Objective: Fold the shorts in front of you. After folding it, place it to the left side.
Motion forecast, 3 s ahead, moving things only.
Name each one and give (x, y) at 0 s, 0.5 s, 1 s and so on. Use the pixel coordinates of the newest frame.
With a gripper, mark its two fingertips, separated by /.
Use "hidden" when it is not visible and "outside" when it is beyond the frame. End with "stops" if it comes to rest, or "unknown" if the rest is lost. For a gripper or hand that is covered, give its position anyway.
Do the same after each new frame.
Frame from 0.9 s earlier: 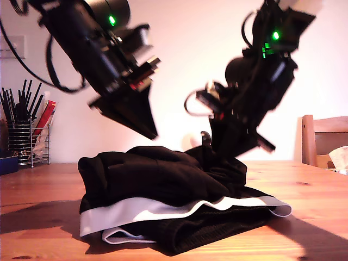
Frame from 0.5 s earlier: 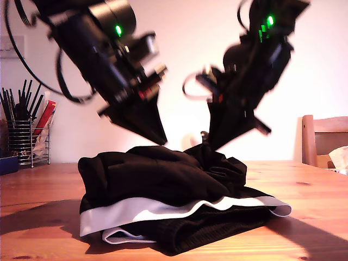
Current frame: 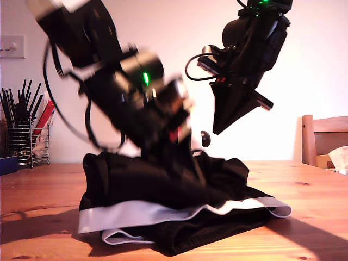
black shorts with white waistband: (171, 198) (91, 191) (40, 190) (24, 185) (27, 183) stops
robot's left gripper: (208, 189)/(208, 189) (144, 201)/(144, 201) (1, 199)/(1, 199) (25, 181)/(25, 181) (83, 114)/(83, 114) (116, 62)/(117, 62) (102, 26)/(102, 26)
robot's right gripper: (215, 134)/(215, 135) (218, 135)/(219, 135) (235, 140)/(235, 140) (229, 137)/(230, 137) (210, 122)/(210, 122) (215, 79)/(215, 80) outside

